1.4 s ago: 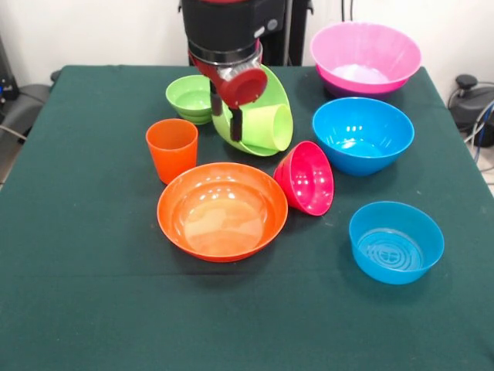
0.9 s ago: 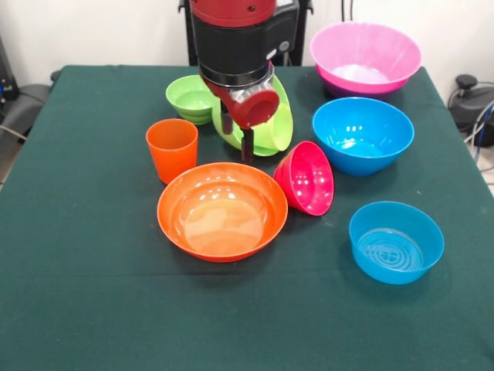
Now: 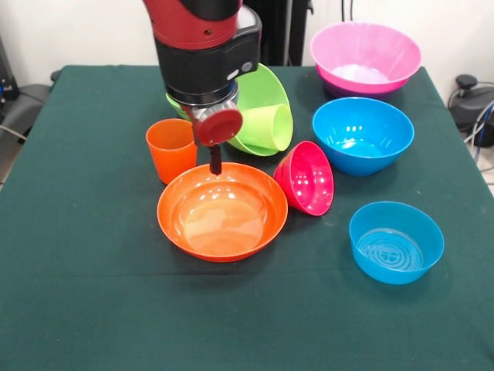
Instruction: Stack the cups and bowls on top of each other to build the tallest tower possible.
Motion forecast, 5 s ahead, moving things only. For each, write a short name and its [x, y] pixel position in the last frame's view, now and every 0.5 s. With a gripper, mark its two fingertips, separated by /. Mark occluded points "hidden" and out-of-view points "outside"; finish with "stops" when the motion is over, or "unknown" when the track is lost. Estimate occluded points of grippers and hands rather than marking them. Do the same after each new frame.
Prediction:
gripper: [212, 169]/[200, 148] [208, 172]/[197, 152] [207, 178]/[195, 157] [204, 180]/[192, 159] [196, 180]/[185, 159] [195, 180]/[185, 159] [195, 180]/[184, 159] [188, 183]/[178, 162] [183, 188]/[174, 167] stops

